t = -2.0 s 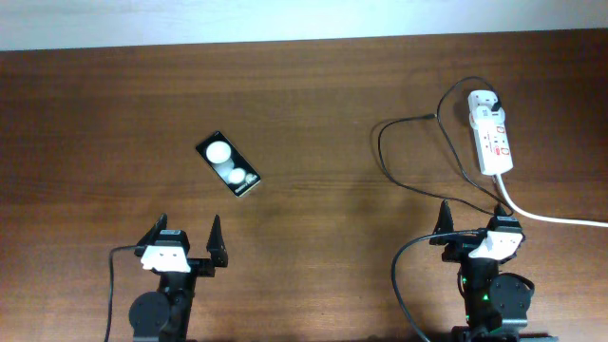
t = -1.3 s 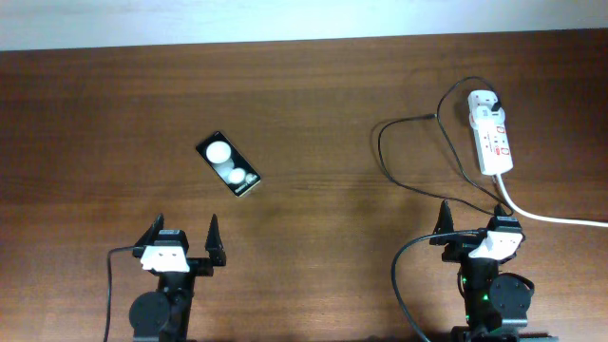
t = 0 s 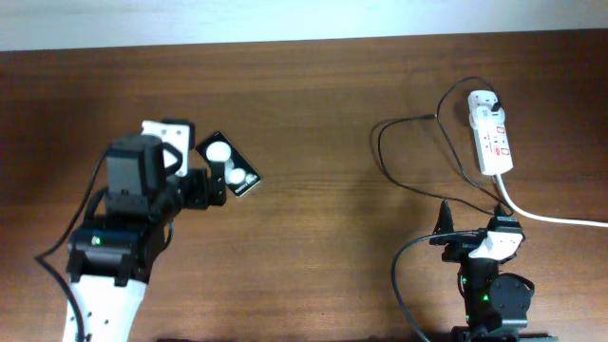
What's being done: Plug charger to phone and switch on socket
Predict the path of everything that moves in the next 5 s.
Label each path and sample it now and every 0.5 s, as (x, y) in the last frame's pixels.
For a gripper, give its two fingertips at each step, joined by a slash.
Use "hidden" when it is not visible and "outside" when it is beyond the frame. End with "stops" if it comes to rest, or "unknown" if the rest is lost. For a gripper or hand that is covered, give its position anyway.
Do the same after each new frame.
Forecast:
black smartphone: (228, 163) (228, 163) (228, 163) (229, 164) (235, 167) (241, 170) (273, 163) (305, 157) (324, 153) stops
robot's left gripper: (168, 166)/(220, 168) (187, 152)/(235, 139) (211, 164)/(249, 144) (212, 175)/(245, 152) (217, 177)/(242, 161) (229, 177)/(257, 167) (273, 176)/(295, 162) (319, 162)/(331, 139) (320, 161)/(331, 137) (320, 162)/(332, 138) (326, 155)/(334, 127)
robot's right gripper: (446, 202)/(497, 207) (446, 202)/(497, 207) (446, 202)/(497, 207) (446, 202)/(497, 207) (446, 202)/(497, 207) (446, 202)/(497, 207) (446, 202)/(497, 207) (446, 202)/(497, 207) (406, 215)/(433, 211) (386, 230)/(401, 221) (429, 208)/(471, 224)

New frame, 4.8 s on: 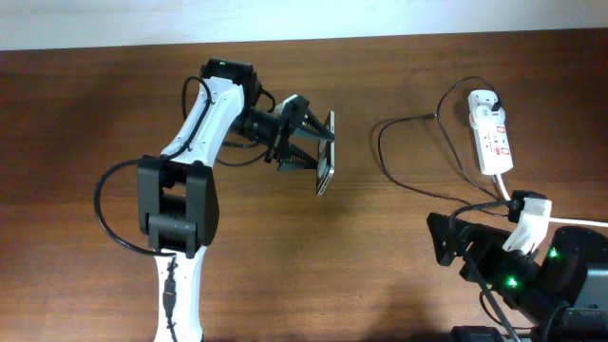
black smartphone: (326, 153) (329, 144) (331, 142) (332, 142) (333, 142) (332, 142) (349, 163) (371, 189) (391, 206) (384, 210) (338, 205)
robot's left gripper: (321, 162)/(333, 137) (328, 151)/(334, 123) (328, 151)/(334, 123) (328, 151)/(334, 123) (328, 151)/(334, 123) (327, 152)/(334, 124) (304, 152)/(314, 115) (106, 251)/(179, 262) (198, 254)/(229, 220) (215, 241)/(252, 255) (245, 235)/(248, 224)
robot's right gripper: (431, 216)/(472, 226) (396, 185)/(440, 190) (339, 162)/(388, 166) (354, 164)/(404, 171) (296, 167)/(345, 169) (323, 155)/(335, 156) (340, 166)/(340, 166) (393, 210)/(394, 210) (381, 226)/(381, 226) (389, 227)/(389, 227) (355, 229)/(356, 230)

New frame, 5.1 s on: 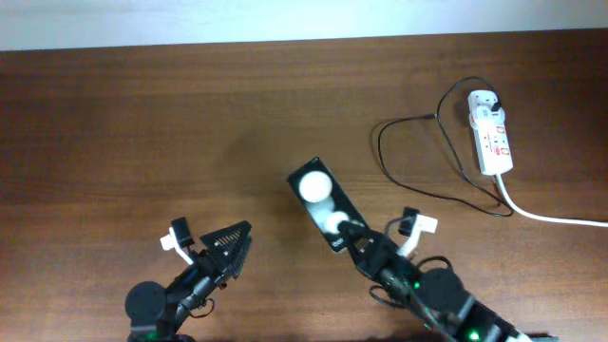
black smartphone: (329, 204) (276, 216) (304, 185) (299, 188) (295, 185) (283, 178) (261, 200) stops
black charger cable: (444, 154) (444, 154) (444, 154) (444, 154) (444, 154) (444, 154) (444, 154) (444, 154) (444, 154) (443, 163) (437, 181)
robot's left gripper: (249, 237)/(247, 224) (239, 217)/(236, 211) (296, 199)/(307, 192) (294, 188)/(298, 165) (302, 184)/(303, 181) (294, 180)/(295, 180) (267, 201)/(267, 200) stops
robot's right gripper: (344, 226)/(344, 226) (297, 231)/(297, 232) (322, 203)/(322, 203) (313, 211)/(313, 211) (311, 206)/(311, 206) (299, 224)/(301, 237) (318, 262)/(328, 269) (395, 201)/(409, 209) (389, 111)/(418, 127) (392, 137)/(393, 137) (350, 166)/(382, 167)

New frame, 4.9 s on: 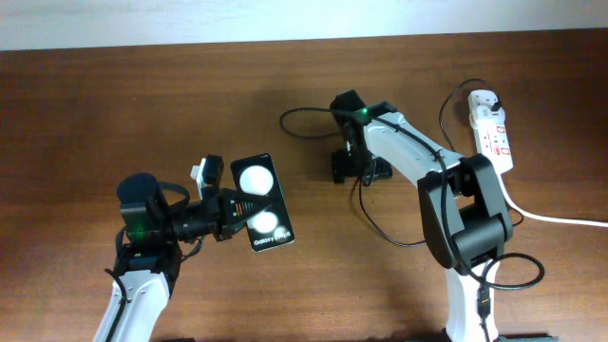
black smartphone: (262, 202) (266, 193) (269, 185) (273, 176) (274, 176) (275, 180) stops
black charger cable: (438, 179) (434, 189) (430, 199) (426, 209) (409, 209) (408, 209) (407, 209) (406, 208) stops
robot's left gripper: (268, 203)/(268, 203) (268, 203)/(268, 203) (268, 203)/(268, 202) (279, 178)/(279, 178) (283, 183)/(283, 183) (283, 183)/(283, 183) (283, 182)/(283, 182) (283, 182)/(283, 182) (280, 182)/(280, 182) (286, 189)/(286, 189) (281, 184)/(281, 184)
robot's right gripper: (343, 180)/(375, 177) (364, 170)/(372, 171) (353, 185)/(354, 185) (357, 266)/(357, 266) (306, 257)/(306, 256) (305, 261)/(305, 261) (304, 258)/(304, 258) (301, 254)/(301, 254) (291, 245)/(291, 245) (313, 261)/(335, 242) (285, 234)/(287, 232)

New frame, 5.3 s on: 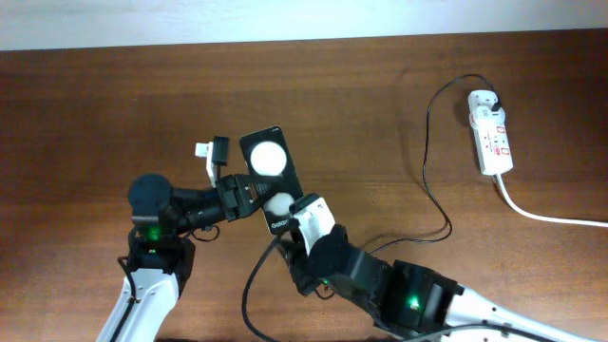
black smartphone: (274, 181) (296, 155) (306, 171) (296, 186) stops
robot's left gripper: (282, 183)/(282, 183) (290, 155)/(290, 155) (314, 185)/(314, 185) (293, 189)/(303, 186) (286, 192)/(306, 186) (282, 190)/(308, 184) (270, 192)/(306, 182) (110, 239)/(176, 229) outside/(154, 339) outside outside
robot's right gripper: (278, 239)/(291, 230) (430, 234)/(473, 220) (430, 243)/(475, 232) (428, 245)/(472, 234) (426, 247)/(470, 236) (425, 250)/(469, 238) (422, 256)/(469, 242) (403, 229)/(455, 244) (453, 206)/(467, 215) (522, 133)/(523, 134) (514, 124)/(515, 124)

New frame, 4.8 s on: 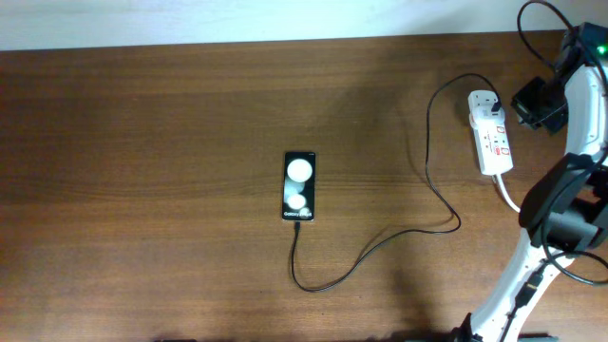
robot's left gripper: outside outside outside outside outside outside outside outside outside (119, 243)/(176, 233) (147, 231)/(199, 225)
robot's right gripper: (521, 121)/(522, 122) (504, 127)/(504, 127) (485, 135)/(485, 136) (506, 126)/(506, 126) (500, 127)/(500, 127) (501, 125)/(501, 125) (537, 129)/(537, 129) outside (596, 249)/outside (601, 267)/outside outside

